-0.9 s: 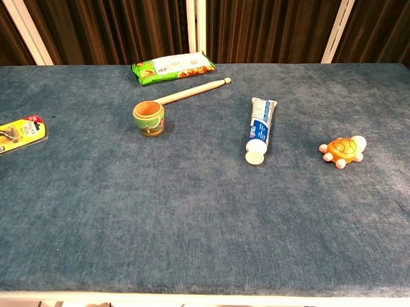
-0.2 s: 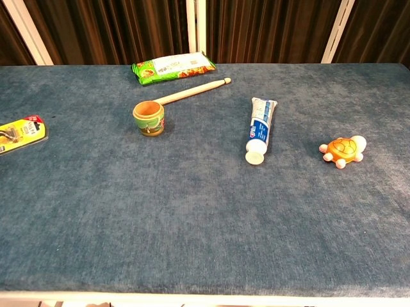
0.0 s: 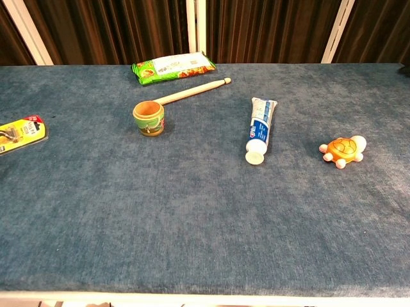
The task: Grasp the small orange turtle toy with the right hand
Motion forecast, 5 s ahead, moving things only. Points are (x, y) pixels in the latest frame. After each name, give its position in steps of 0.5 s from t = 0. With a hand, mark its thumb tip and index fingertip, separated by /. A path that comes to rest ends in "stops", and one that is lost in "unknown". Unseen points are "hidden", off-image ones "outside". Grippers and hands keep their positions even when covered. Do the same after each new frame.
small orange turtle toy: (343, 150) (343, 150) (343, 150) (345, 148) (348, 148) (350, 152) (347, 153) (343, 149) (350, 147) (348, 146) (344, 138)
right robot hand: (409, 131)/(397, 71) (365, 161)/(340, 112) (352, 160)/(327, 131) (348, 153)/(338, 139) (352, 153)/(342, 138) (366, 160)/(343, 112) (352, 156)/(340, 135) (346, 149)/(337, 138) (357, 149)/(339, 130) (359, 154)/(332, 126) (349, 144)/(336, 128)

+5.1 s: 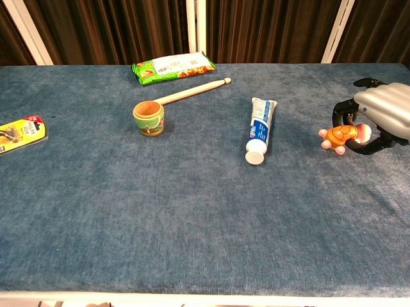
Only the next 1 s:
small orange turtle toy: (343, 137) (354, 138) (345, 144)
right robot hand: (347, 142)/(337, 128) (359, 147)/(347, 125) outside

